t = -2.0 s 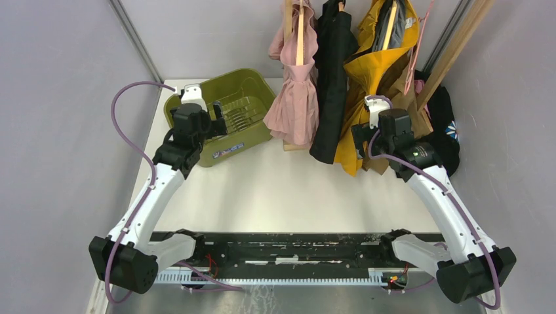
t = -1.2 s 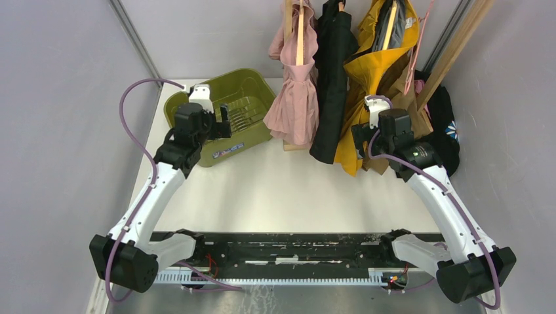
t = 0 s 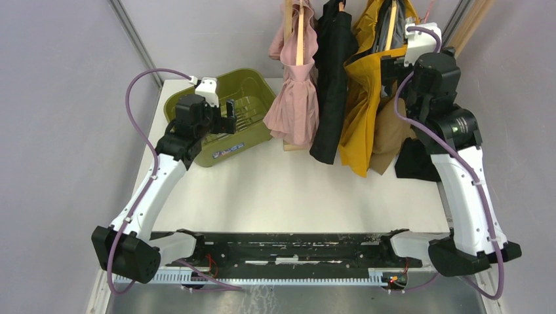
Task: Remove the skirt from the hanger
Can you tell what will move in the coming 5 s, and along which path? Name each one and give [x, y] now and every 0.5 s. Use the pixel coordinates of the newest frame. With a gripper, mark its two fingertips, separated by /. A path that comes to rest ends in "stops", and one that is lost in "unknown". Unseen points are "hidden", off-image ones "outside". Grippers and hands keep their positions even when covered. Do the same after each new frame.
pink wire hanger: [419, 42] hidden hidden [420, 45] [420, 45] [420, 45] [422, 45] [423, 45] [426, 46] [429, 47] [433, 53]
robot's right gripper: [392, 74]/[430, 70] [400, 60]/[437, 57] [400, 58]/[435, 58] [409, 51]/[442, 54] [409, 46]/[434, 51] [412, 54]/[426, 58] [418, 53]/[418, 53] [417, 51]/[417, 51] [426, 45]/[426, 45] [428, 42]/[428, 42] [432, 44]/[432, 44]

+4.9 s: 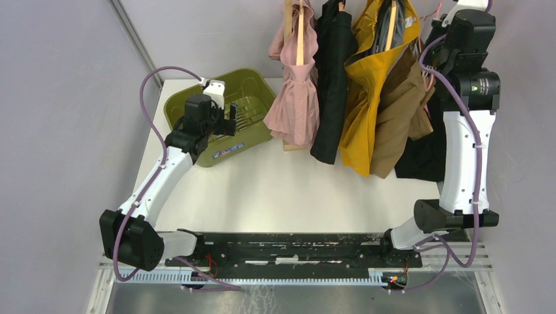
brown skirt: [398, 113] [395, 129] [390, 141] [384, 155] [379, 167] [369, 174] [356, 176] [341, 179] [329, 169] [318, 159] [315, 159]
pink wire hanger: [434, 50] [427, 75] [417, 100] [402, 119] [399, 129] [391, 131] [377, 126] [362, 121] [346, 105] [331, 90] [327, 91]
pink garment on wooden hanger: [294, 80] [294, 80] [295, 78] [298, 75] [299, 75] [297, 72] [294, 67] [291, 62] stops
black garment on hanger: [332, 80] [332, 80] [332, 80] [333, 80] [332, 80] [330, 79] [325, 78] [321, 76] stops
robot's left gripper: [208, 117]/[233, 121] [210, 116]/[235, 121] [258, 109]/[278, 120] [287, 106]/[306, 121] [286, 109]/[305, 123] [283, 113]/[302, 128] [270, 107]/[291, 124] [271, 106]/[292, 123] [276, 98]/[297, 115] [273, 88]/[298, 103] [280, 95]/[281, 96]
robot's right gripper: [432, 42]/[432, 42] [429, 74]/[429, 74] [413, 110]/[413, 110] [396, 127]/[396, 127] [397, 135]/[397, 135] [398, 141]/[398, 141] [384, 130]/[384, 130] [382, 137]/[382, 137] [361, 110]/[361, 110] [345, 98]/[345, 98] [342, 102]/[342, 102]

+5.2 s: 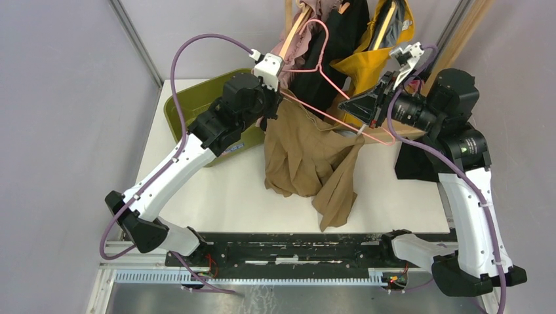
brown skirt: [313, 159] [298, 154] [285, 148] [281, 147] [281, 149] [281, 154] [278, 157] [260, 139] [230, 103] [192, 55] [203, 75]
pink wire hanger: [325, 92] [319, 96] [315, 100] [311, 90] [306, 67] [281, 48] [265, 27] [296, 25] [347, 39] [347, 36] [368, 37]
robot's left gripper: [280, 95]/[281, 96] [274, 89]/[275, 89] [263, 88]/[264, 89] [241, 77]/[242, 78] [251, 87]/[252, 87] [264, 91]/[265, 92] [268, 97]/[269, 97] [255, 85]/[256, 85] [200, 4]/[201, 4] outside [204, 10]/[205, 10]
robot's right gripper: [340, 103]/[340, 103] [339, 112]/[339, 112] [337, 120]/[337, 120] [337, 124]/[337, 124] [329, 98]/[329, 98] [307, 79]/[307, 79] [277, 56]/[277, 56] [306, 48]/[306, 48] [354, 71]/[354, 71] [360, 69]/[360, 69] [369, 69]/[369, 69]

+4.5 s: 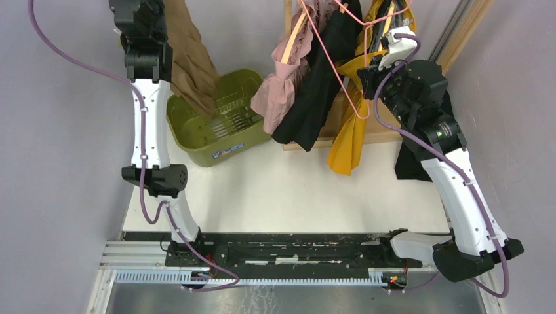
brown skirt: [190, 52] [204, 76] [217, 101] [223, 114] [225, 119] stops
pink wire hanger: [347, 36] [370, 38] [392, 39] [419, 47] [449, 62] [457, 69] [429, 50] [424, 35] [433, 47] [438, 57] [435, 43]
yellow skirt on wooden hanger: [368, 76] [368, 76] [368, 76] [368, 76] [368, 76] [368, 76] [369, 76] [375, 76] [380, 76] stops
pink garment on wooden hanger: [288, 68] [289, 68] [291, 69] [292, 70] [291, 71] [291, 71] [291, 71] [292, 74] stops
black garment on hanger: [319, 76] [319, 76] [320, 76] [320, 77] [320, 77] [321, 77] [321, 77] [329, 78] [334, 78] stops
robot's left gripper: outside [208, 16]/[209, 16] [256, 104]/[257, 104] [266, 103]/[267, 103] [207, 103]/[221, 99] [210, 97]/[232, 92] [211, 100]/[233, 96] [209, 102]/[232, 97] [215, 101]/[237, 97] stops
robot's right gripper: [360, 69]/[360, 69] [370, 69]/[370, 69] [400, 72]/[400, 72] [417, 82]/[417, 82] [438, 99]/[438, 99] [462, 122]/[462, 122] [438, 99]/[438, 99] [443, 75]/[443, 75] [469, 98]/[469, 98] [450, 97]/[450, 97] [460, 82]/[460, 82]

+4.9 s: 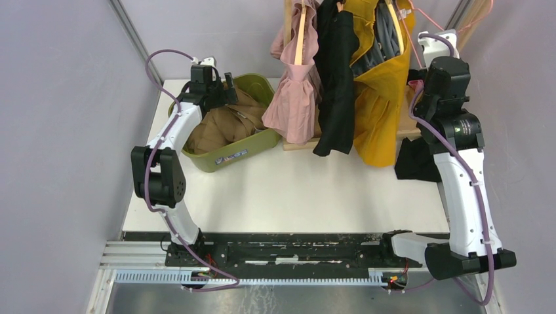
pink wire hanger: [434, 43] [440, 38] [446, 32] hidden hidden hidden hidden hidden hidden [457, 43] [461, 39]
robot's left gripper: [214, 102]/[236, 97] [215, 102]/[237, 97] [212, 99]/[234, 95] [209, 100]/[232, 97] [208, 103]/[231, 100] [207, 106]/[230, 103] [207, 108]/[230, 106] [205, 108]/[228, 106] [200, 92]/[224, 93] [201, 97]/[225, 99] [208, 100]/[232, 103]
robot's right gripper: [457, 82]/[457, 82] [481, 92]/[481, 92] [459, 68]/[459, 68] [467, 47]/[467, 47] [461, 42]/[461, 42] [452, 45]/[452, 45] [444, 46]/[464, 47] [438, 45]/[478, 46] [401, 54]/[441, 46] [384, 42]/[419, 33] [372, 49]/[406, 38]

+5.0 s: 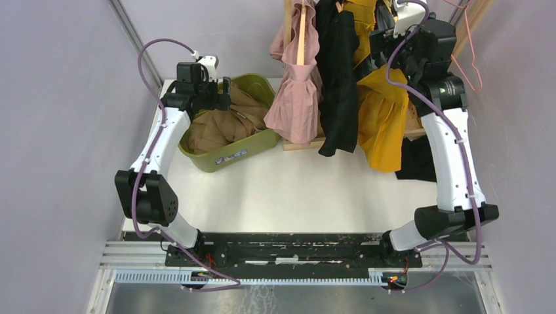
robot's left gripper: [207, 99]/[230, 102] [228, 103]/[250, 108] [234, 101]/[254, 108] [235, 103]/[256, 109] stops
robot's right gripper: [373, 48]/[407, 37] [356, 77]/[384, 60] [359, 62]/[388, 48] [372, 36]/[404, 26] [379, 28]/[413, 17] [379, 30]/[411, 20] [383, 21]/[411, 15] [381, 18]/[398, 15] [387, 18]/[389, 18] [392, 17]/[394, 17] [398, 10]/[401, 9]

